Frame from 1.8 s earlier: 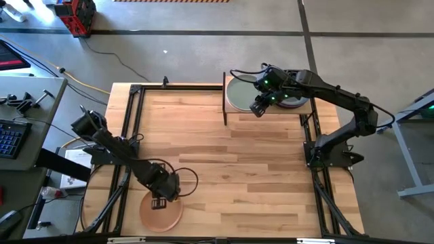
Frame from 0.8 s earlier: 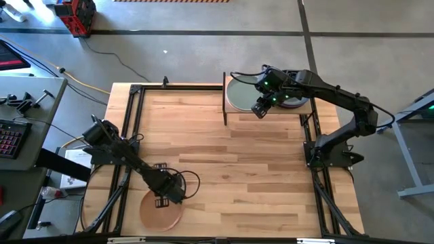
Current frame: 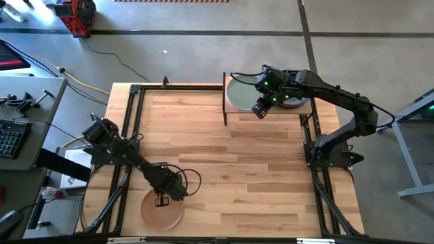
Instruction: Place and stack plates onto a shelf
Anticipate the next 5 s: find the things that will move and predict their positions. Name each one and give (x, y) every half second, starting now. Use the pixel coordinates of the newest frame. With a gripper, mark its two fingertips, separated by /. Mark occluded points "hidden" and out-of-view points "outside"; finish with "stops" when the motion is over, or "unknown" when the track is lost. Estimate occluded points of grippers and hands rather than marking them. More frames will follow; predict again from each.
pink plate: (162, 209) (164, 205) (175, 188) (192, 164) (217, 118) (234, 87) (238, 81) (240, 80) (243, 80) (248, 76) (250, 83)
robot's left gripper: (162, 186)/(162, 186) (163, 182)/(163, 183) (165, 173)/(165, 173) (183, 147)/(183, 147) (203, 99)/(203, 99) (212, 77)/(212, 77) (216, 71)/(216, 71) (217, 69)/(218, 70) (222, 70)/(226, 73) (218, 64)/(222, 67) (221, 78)/(224, 82)
robot's right gripper: (258, 105)/(260, 102) (258, 105)/(261, 102) (258, 105)/(261, 102) (259, 101)/(261, 98) (264, 96)/(267, 92) (256, 81)/(261, 75) (254, 81)/(259, 74) (258, 75)/(259, 74) (261, 74)/(261, 74) (268, 68)/(268, 68) (265, 80)/(265, 80)

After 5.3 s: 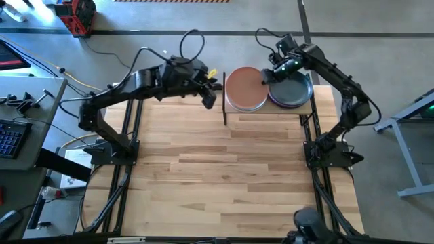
robot's left gripper: (216, 80)/(220, 84) (203, 77)/(206, 81) (200, 80)/(203, 85) (200, 80)/(204, 84) (200, 79)/(203, 83) (200, 79)/(204, 83) (200, 79)/(203, 83) (187, 89)/(192, 93) (190, 106)/(194, 111) (184, 124)/(185, 128) (174, 135)/(175, 139)
robot's right gripper: (263, 84)/(263, 84) (262, 86)/(262, 86) (258, 87)/(262, 87) (263, 87)/(267, 87) (260, 94)/(264, 92) (259, 97)/(263, 95) (258, 95)/(262, 92) (262, 97)/(265, 92) (268, 117)/(270, 112) (267, 131)/(268, 126) (267, 131)/(268, 126)

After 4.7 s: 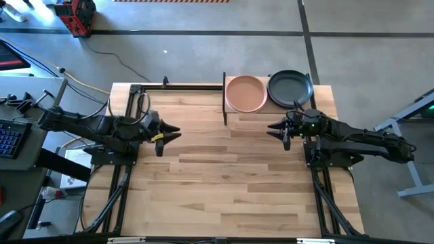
robot's left gripper: (181, 130)/(182, 134) (173, 136)/(173, 140) (174, 141)/(174, 145) (174, 140)/(175, 144) (174, 139)/(175, 143) (174, 139)/(175, 144) (174, 139)/(175, 144) (174, 136)/(175, 141) (173, 126)/(175, 131) (172, 122)/(174, 127) (172, 122)/(174, 127)

